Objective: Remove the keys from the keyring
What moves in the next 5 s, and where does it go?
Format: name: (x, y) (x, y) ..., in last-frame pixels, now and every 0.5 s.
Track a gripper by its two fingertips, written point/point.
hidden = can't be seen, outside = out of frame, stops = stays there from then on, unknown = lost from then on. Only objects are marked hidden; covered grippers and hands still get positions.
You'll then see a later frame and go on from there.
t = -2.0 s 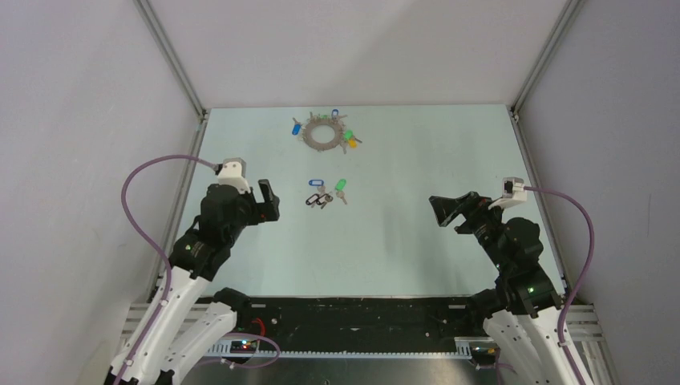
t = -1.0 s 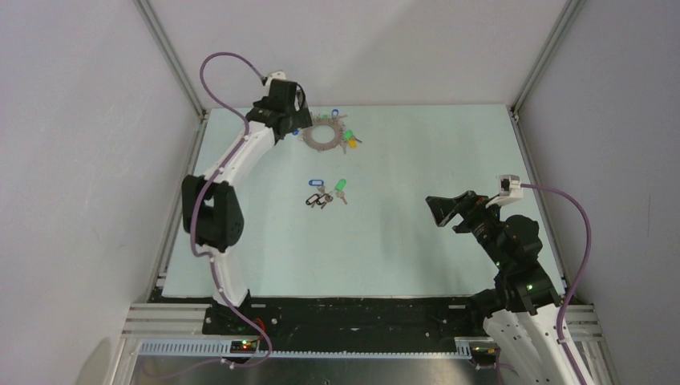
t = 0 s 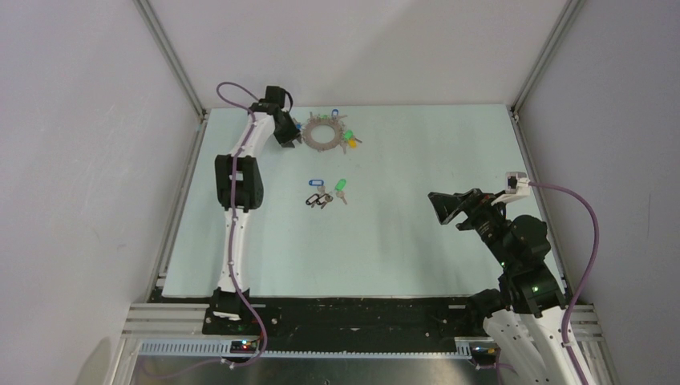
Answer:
large metal keyring with tagged keys: (323, 133) (323, 133) (323, 133) (323, 133) (324, 131) (325, 131) (322, 133) (310, 143) (288, 177) stops
robot's left gripper: (295, 146)/(301, 143) (310, 155)/(318, 151) (285, 138)/(301, 131) (300, 139)/(314, 132) (302, 138)/(302, 138) (297, 153)/(297, 153) (311, 112)/(311, 112) (299, 150)/(299, 150) (274, 187)/(274, 187) (269, 214)/(269, 214) (270, 178)/(286, 170)

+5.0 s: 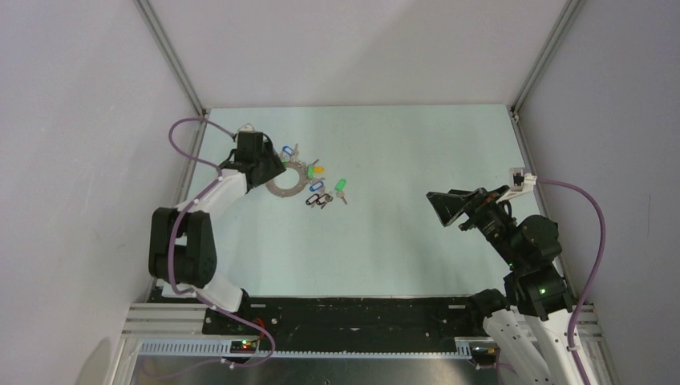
large metal keyring with tagged keys: (287, 177) (287, 177) (287, 177) (286, 175) (285, 179) (318, 180) (354, 216) (354, 216) (364, 213) (392, 193) (387, 160)
robot's left gripper: (268, 177)/(283, 169) (282, 191)/(295, 187) (283, 196)/(285, 195) (278, 189)/(278, 189) (282, 154)/(282, 154) (321, 161)/(321, 161) (350, 193)/(350, 193) (361, 195)/(361, 195) (349, 197)/(349, 197) (319, 187)/(339, 214) (336, 191)/(356, 212)
robot's right gripper: (429, 191)/(450, 190) (431, 192)/(452, 190) (433, 193)/(454, 191) (433, 193)/(454, 191) (415, 194)/(436, 187) (388, 202)/(405, 184) (378, 208)/(396, 187) (345, 216)/(363, 191) (346, 194)/(347, 194) (381, 165)/(382, 164) (381, 128)/(382, 126)

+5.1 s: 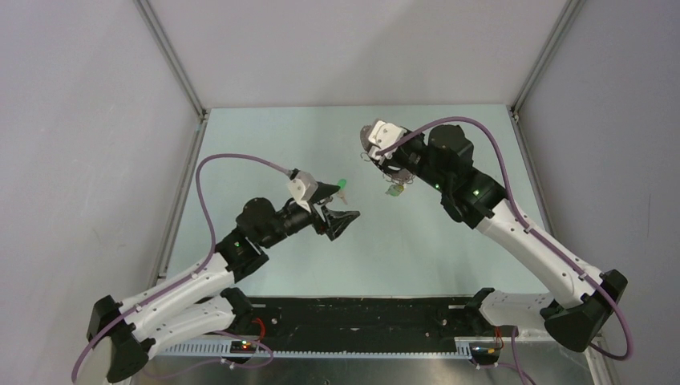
large metal keyring with tagged keys: (387, 155) (386, 157) (387, 155) (387, 155) (388, 154) (386, 159) (353, 196) (337, 178) (339, 191) (339, 206) (345, 214)
robot's left gripper: (341, 188)/(359, 211) (367, 179)/(380, 207) (385, 173)/(396, 196) (393, 172)/(402, 190) (400, 183)/(400, 183) (386, 180)/(386, 180) (343, 179)/(343, 179) (325, 163)/(325, 163) (328, 175)/(328, 175) (336, 181)/(336, 181) (342, 183)/(342, 183)
robot's right gripper: (380, 131)/(381, 129) (376, 135)/(377, 133) (378, 130)/(378, 128) (377, 131)/(378, 129) (378, 129)/(379, 127) (390, 147)/(401, 134) (403, 179)/(415, 167) (390, 182)/(398, 169) (383, 181)/(390, 167) (361, 193)/(364, 182) (350, 201)/(352, 192)

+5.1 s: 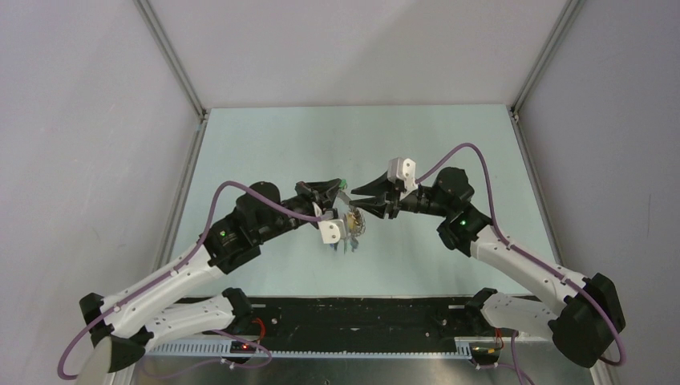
large metal keyring with tagged keys: (346, 216) (346, 207) (348, 216) (348, 212) (347, 204) (342, 212) (349, 209) (340, 212) (342, 208) (347, 202) (343, 206)
robot's right gripper: (350, 201)/(351, 192) (346, 200)/(348, 189) (343, 188)/(343, 188) (345, 186)/(345, 186) (353, 179)/(353, 179) (349, 192)/(353, 180) (339, 200)/(343, 188) (341, 188)/(341, 188) (345, 185)/(345, 185) (349, 184)/(349, 184) (350, 186)/(355, 175)

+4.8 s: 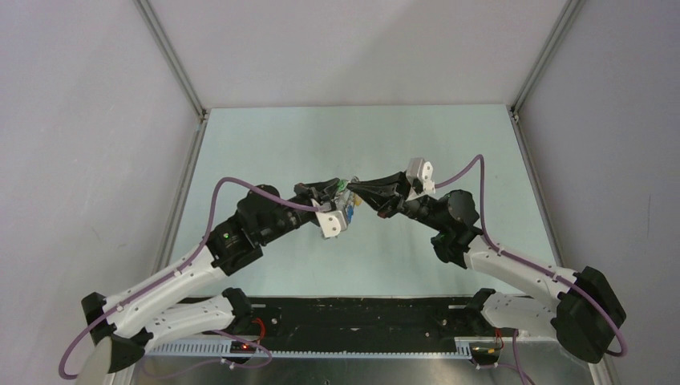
large metal keyring with tagged keys: (342, 204) (345, 209) (348, 211) (338, 214) (341, 211) (350, 211) (348, 212) stops
robot's right gripper: (349, 182)/(349, 182) (355, 185)/(359, 175) (345, 189)/(348, 179) (335, 192)/(337, 187) (341, 191)/(341, 191) (349, 190)/(349, 190) (348, 189)/(348, 189) (347, 189)/(347, 189) (342, 197)/(342, 197) (342, 209)/(342, 209) (344, 204)/(344, 204)

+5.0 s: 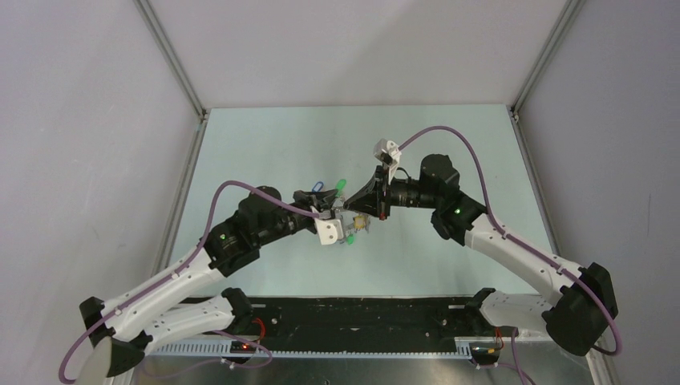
large metal keyring with tagged keys: (348, 217) (342, 225) (351, 220) (348, 219) (346, 223) (343, 224) (337, 222) (340, 221) (346, 221) (330, 210) (340, 216)

